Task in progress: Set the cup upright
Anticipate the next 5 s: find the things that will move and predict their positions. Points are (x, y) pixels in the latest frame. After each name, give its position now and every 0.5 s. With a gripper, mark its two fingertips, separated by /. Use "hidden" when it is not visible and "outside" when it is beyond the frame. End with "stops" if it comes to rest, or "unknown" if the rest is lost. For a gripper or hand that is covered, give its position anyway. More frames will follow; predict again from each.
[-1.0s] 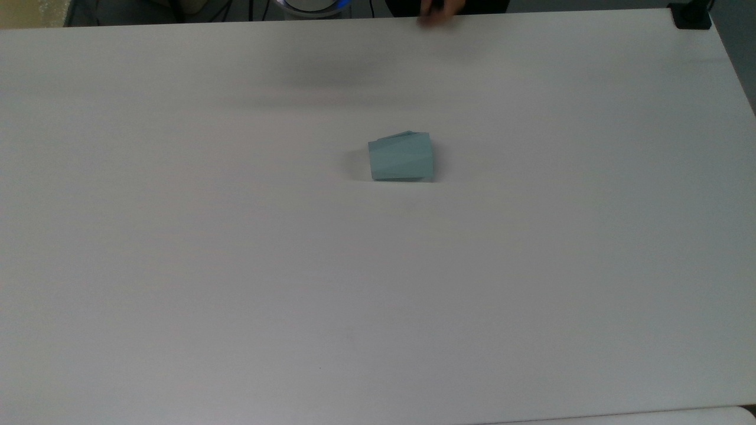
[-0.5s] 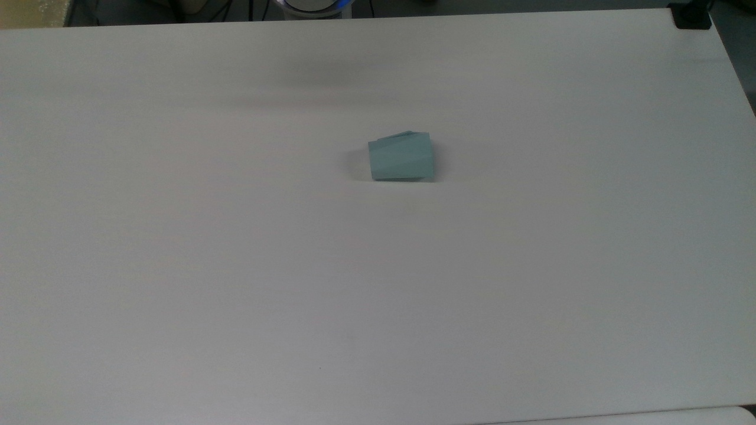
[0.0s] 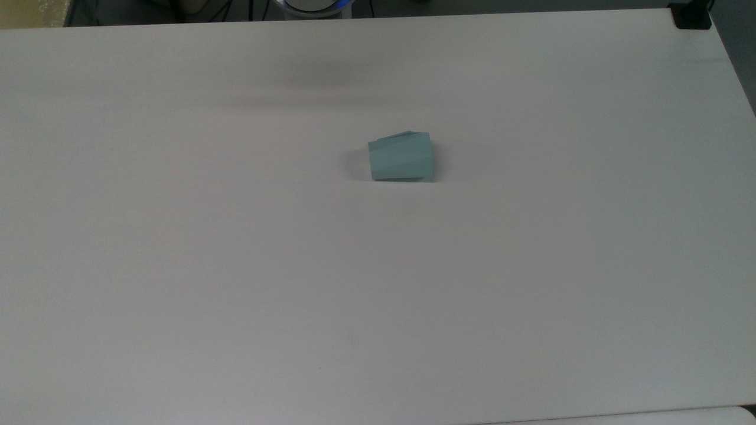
black robot gripper: outside (246, 12)/(320, 18) (286, 39)/(358, 49) (352, 66)/(415, 83) (395, 98)/(444, 120) (421, 113)/(461, 135) (416, 128)/(450, 150) (419, 135)/(450, 155) (405, 143)/(424, 160) (403, 146)/(412, 154) (402, 146)/(408, 151)

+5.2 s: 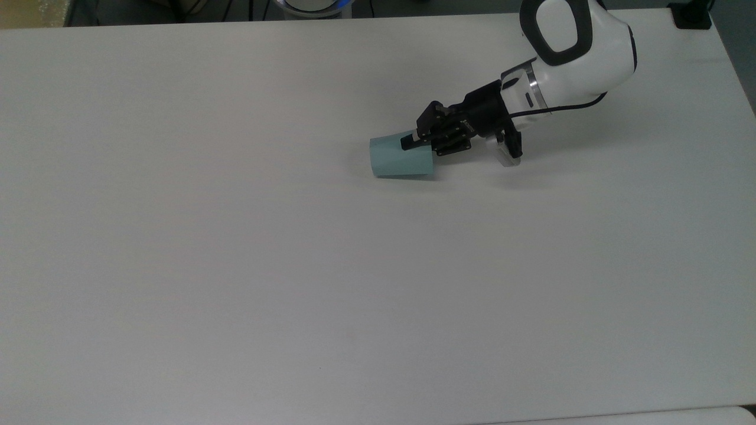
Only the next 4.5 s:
teal faceted cup: (403, 153) (412, 143) (386, 148) (350, 133) (295, 145) (295, 162) (299, 163) stops
black robot gripper: (402, 145)/(408, 151) (407, 130)/(412, 136) (363, 140)/(370, 142) (328, 132)/(334, 134) (265, 141)/(271, 144) (264, 157)/(270, 161) (268, 158)/(279, 162) (256, 149)/(305, 161) (248, 121)/(307, 135) (230, 47)/(298, 52)

